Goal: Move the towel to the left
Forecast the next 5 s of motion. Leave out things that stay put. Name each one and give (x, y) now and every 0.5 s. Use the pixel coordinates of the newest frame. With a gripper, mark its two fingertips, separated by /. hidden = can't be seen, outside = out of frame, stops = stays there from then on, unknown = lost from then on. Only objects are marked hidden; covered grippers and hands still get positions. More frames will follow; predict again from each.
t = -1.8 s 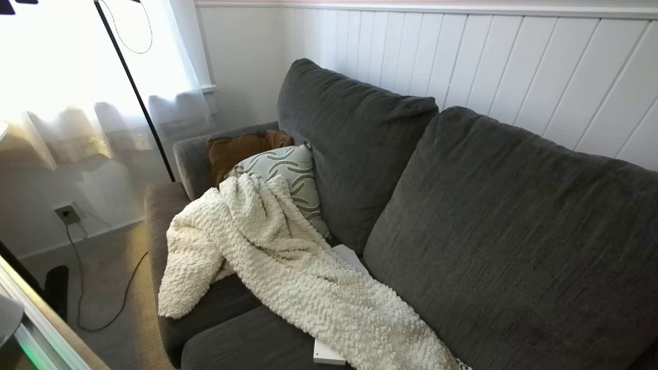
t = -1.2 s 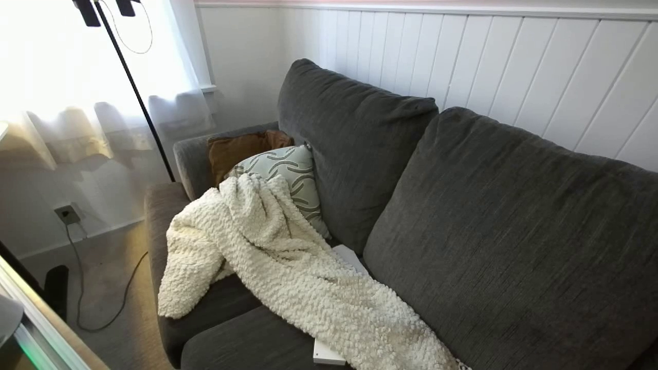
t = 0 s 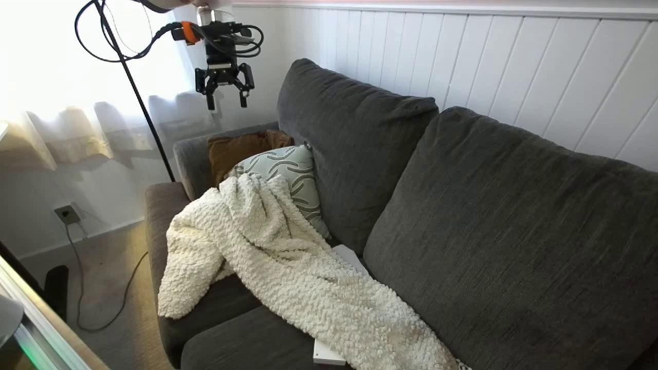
gripper: (244, 106)/(215, 110) (245, 105)/(216, 108) (257, 142)/(229, 144) (263, 159)/(236, 161) (264, 159)/(238, 161) (269, 169)/(244, 172) (265, 177)/(242, 180) (257, 180)/(245, 181) (246, 180)/(245, 180) (252, 156)/(251, 156) (245, 126)/(243, 126)

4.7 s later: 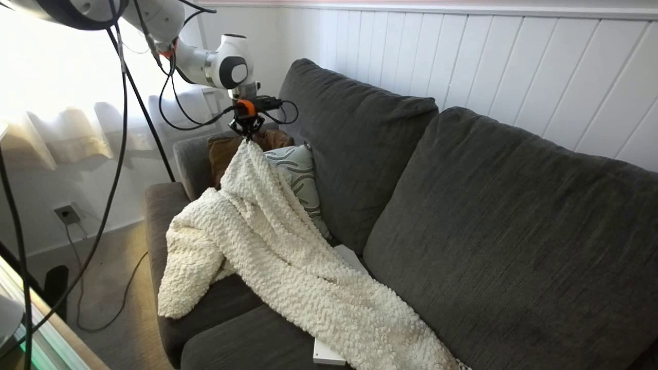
cream knitted towel: (287, 264) (285, 257) (284, 255) (282, 247) (276, 229) (272, 218) (273, 219) (274, 227) (273, 235) stops
gripper: (251, 144)/(250, 144) (241, 118)/(240, 118) (238, 112)/(236, 112) (246, 87)/(244, 88) (245, 14)/(244, 15) (246, 1)/(245, 2) (260, 9)/(259, 10) (272, 27)/(266, 30) (281, 39)/(264, 46) (265, 36)/(242, 39) (256, 46)/(234, 38)

